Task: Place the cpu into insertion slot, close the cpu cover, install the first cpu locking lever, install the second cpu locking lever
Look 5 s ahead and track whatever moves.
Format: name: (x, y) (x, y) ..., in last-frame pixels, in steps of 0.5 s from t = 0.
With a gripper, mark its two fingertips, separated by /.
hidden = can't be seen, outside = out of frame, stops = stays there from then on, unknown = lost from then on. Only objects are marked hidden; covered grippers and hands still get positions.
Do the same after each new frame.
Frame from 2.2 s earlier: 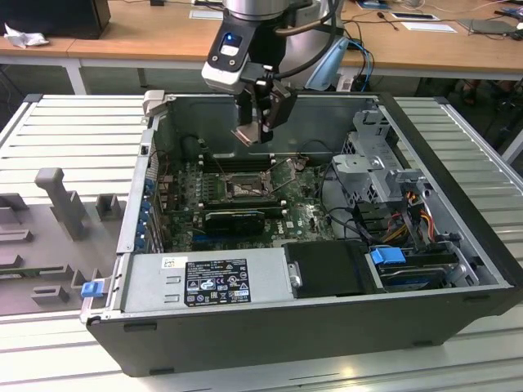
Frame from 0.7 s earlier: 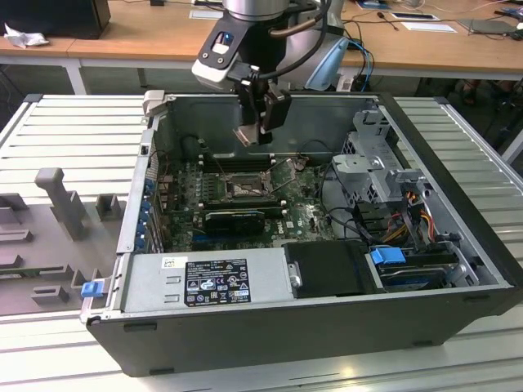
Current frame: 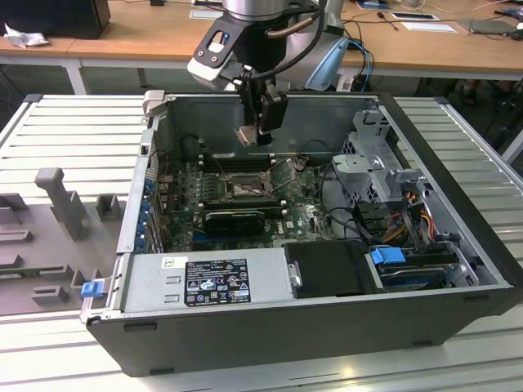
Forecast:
gripper: (262, 145)/(252, 128) (262, 145)/(253, 128) (262, 146)/(254, 128) (261, 146)/(255, 129) (261, 147)/(256, 129) (261, 149)/(255, 131) (260, 150)/(255, 132) (260, 151)/(255, 134) (260, 153)/(255, 135) stops

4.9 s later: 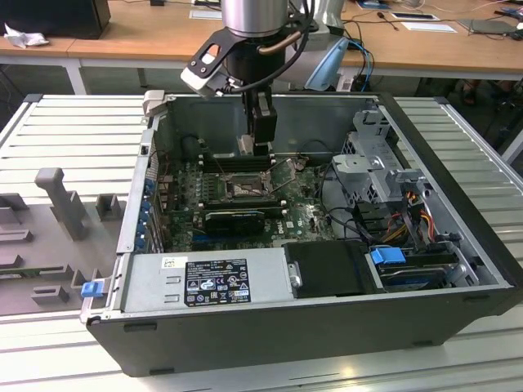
square silver CPU chip: (252, 145) (252, 147) (251, 149) (251, 150) (251, 152) (250, 154) (250, 157) (250, 160) (249, 163) stops
gripper: (260, 156)/(255, 138) (260, 159)/(255, 141) (259, 160)/(255, 142) (259, 161)/(255, 144) (259, 163)/(254, 145) (259, 165)/(254, 147) (258, 168)/(254, 150) (257, 171)/(253, 154) (257, 173)/(253, 156) stops

